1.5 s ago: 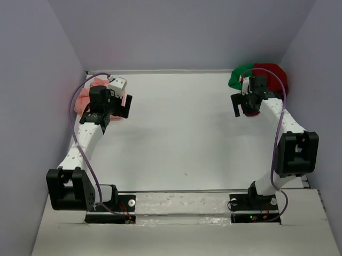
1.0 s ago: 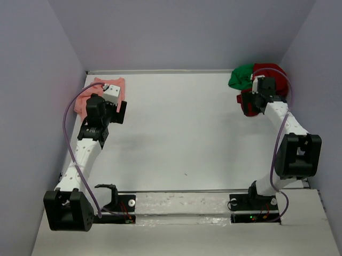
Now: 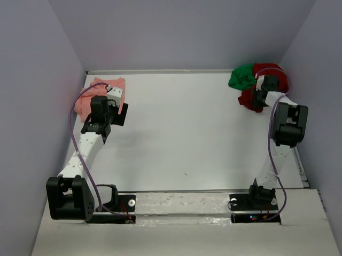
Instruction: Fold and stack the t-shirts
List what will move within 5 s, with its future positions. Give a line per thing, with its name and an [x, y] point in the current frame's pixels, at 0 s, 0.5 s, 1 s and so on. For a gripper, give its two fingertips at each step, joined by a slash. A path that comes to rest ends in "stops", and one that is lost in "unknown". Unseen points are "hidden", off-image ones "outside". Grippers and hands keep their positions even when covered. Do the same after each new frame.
dark red t-shirt: [265, 87] [224, 108] [183, 130] [150, 147] stops
green t-shirt: [246, 78] [241, 82] [236, 85] [232, 87] [232, 87] [233, 87] [239, 87] [247, 86] stops
robot's left gripper: [103, 110]/[121, 115] [104, 110]/[120, 115] [101, 108]/[119, 113] [102, 110]/[120, 115] [103, 112]/[121, 117] [103, 114]/[120, 119] [103, 115]/[120, 120] [103, 115]/[121, 121] [103, 115]/[121, 121] [101, 117]/[118, 122] [101, 118]/[118, 123]
robot's right gripper: [257, 106]/[261, 105] [252, 104]/[253, 104] [202, 72]/[202, 71] [194, 118]/[203, 106] [208, 99]/[221, 90] [211, 98]/[224, 91] [239, 92]/[254, 90] [248, 91]/[264, 87] [237, 80]/[253, 73] [203, 130]/[210, 122] [182, 149]/[186, 140]

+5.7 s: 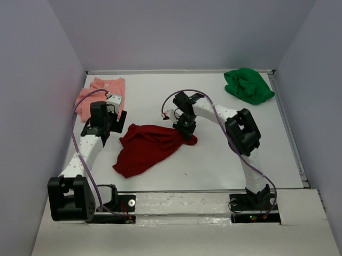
dark red t-shirt: [150, 147] [187, 120] [200, 112] [201, 112] [201, 112] [202, 112] [203, 111] [199, 109] [196, 110] [203, 116] [206, 118]
robot's left gripper: [102, 119]/[119, 124] [103, 119]/[120, 124] [104, 119]/[121, 124] [106, 119]/[122, 125] [106, 120]/[123, 125] [107, 120]/[123, 125] [107, 120]/[123, 125] [107, 120]/[124, 125] [109, 121]/[125, 126] [123, 115]/[136, 123] [151, 114]/[159, 122]
robot's right gripper: [187, 139]/[187, 139] [215, 91]/[216, 91] [217, 115]/[229, 103] [206, 108]/[212, 103] [194, 130]/[197, 125] [186, 134]/[190, 127] [189, 132]/[191, 129] [190, 126]/[190, 126] [213, 75]/[214, 75] [245, 95]/[245, 95] [250, 96]/[250, 95]

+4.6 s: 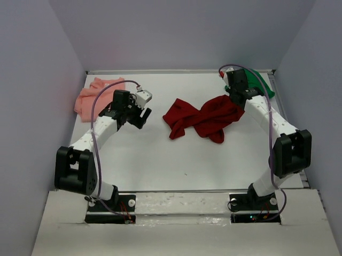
dark red t-shirt: [205, 117] [206, 118] [206, 118] [207, 118] [204, 115] [199, 113] [195, 106] [190, 94] [179, 76] [184, 71] [180, 82]
robot's left gripper: [133, 113]/[145, 122] [159, 121]/[165, 128] [177, 133]/[181, 140] [177, 133]/[177, 133] [167, 114]/[167, 114] [148, 104]/[148, 104] [138, 98]/[138, 98] [133, 84]/[133, 84] [114, 57]/[114, 57] [106, 54]/[106, 54] [110, 56]/[110, 56]
robot's right gripper: [248, 96]/[248, 96] [249, 96]/[249, 96] [247, 99]/[247, 98] [246, 99]/[246, 99] [248, 97]/[248, 97] [247, 92]/[248, 92] [248, 79]/[248, 79] [252, 63]/[252, 63] [259, 44]/[259, 43] [270, 37]/[270, 37] [257, 46]/[257, 46]

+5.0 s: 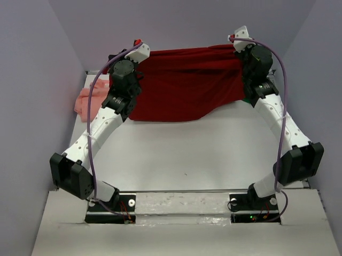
dark red t-shirt: [180, 82] [178, 77] [182, 83] [178, 104] [174, 114] [174, 114] [174, 114] [174, 114] [173, 115] [176, 118] [180, 121]
robot's left gripper: [110, 56]/[110, 56] [112, 55]/[112, 55] [108, 54]/[108, 54] [92, 56]/[103, 60] [115, 84]/[124, 88] [119, 91]/[127, 96] [119, 92]/[127, 96] [118, 96]/[126, 100] [118, 97]/[126, 101] [117, 102]/[125, 106] [120, 114]/[125, 118]
robot's right gripper: [258, 45]/[258, 45] [248, 46]/[248, 46] [266, 43]/[267, 42] [272, 56]/[299, 49] [226, 94]/[234, 88] [206, 129]/[210, 125] [212, 137]/[217, 133] [209, 129]/[214, 125] [213, 137]/[215, 135] [222, 136]/[222, 136] [242, 128]/[242, 128]

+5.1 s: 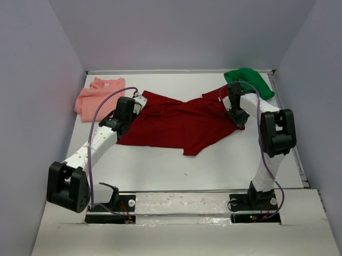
dark red t-shirt: [181, 121] [184, 122] [185, 122] [185, 122] [185, 122] [185, 122] [185, 120] [185, 103] [184, 101] [182, 104] [181, 107]
robot's left gripper: [120, 117]/[124, 120] [120, 135]/[123, 138] [131, 139]/[134, 143] [128, 147]/[130, 151] [119, 148]/[121, 152] [121, 150]/[123, 151] [121, 144]/[121, 144] [115, 94]/[115, 94] [109, 60]/[109, 60] [90, 61]/[90, 61] [79, 78]/[79, 78]
robot's right gripper: [242, 127]/[242, 127] [246, 125]/[246, 125] [246, 124]/[246, 124] [246, 124]/[246, 124] [247, 124]/[247, 124] [247, 124]/[247, 124] [246, 123]/[246, 123] [247, 85]/[247, 85] [247, 59]/[247, 59] [274, 36]/[274, 36] [274, 70]/[274, 70]

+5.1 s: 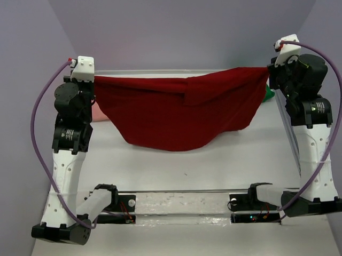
dark red t-shirt: [181, 107] [179, 105] [181, 72] [194, 93] [188, 118] [188, 118] [188, 118] [188, 118] [188, 118] [186, 118] [183, 117]
robot's left gripper: [81, 76]/[81, 76] [102, 73]/[102, 73] [96, 40]/[96, 40] [91, 80]/[113, 90] [108, 84]/[127, 96] [134, 109]/[147, 118] [149, 112]/[160, 121] [148, 95]/[159, 104] [149, 95]/[159, 103] [147, 96]/[157, 103] [125, 94]/[138, 99]
robot's right gripper: [274, 68]/[274, 68] [247, 68]/[247, 68] [253, 37]/[254, 37] [257, 75]/[282, 68] [249, 80]/[272, 74] [225, 105]/[241, 100] [220, 107]/[233, 103] [221, 115]/[234, 111] [225, 115]/[240, 110] [226, 118]/[241, 114] [229, 117]/[244, 111]

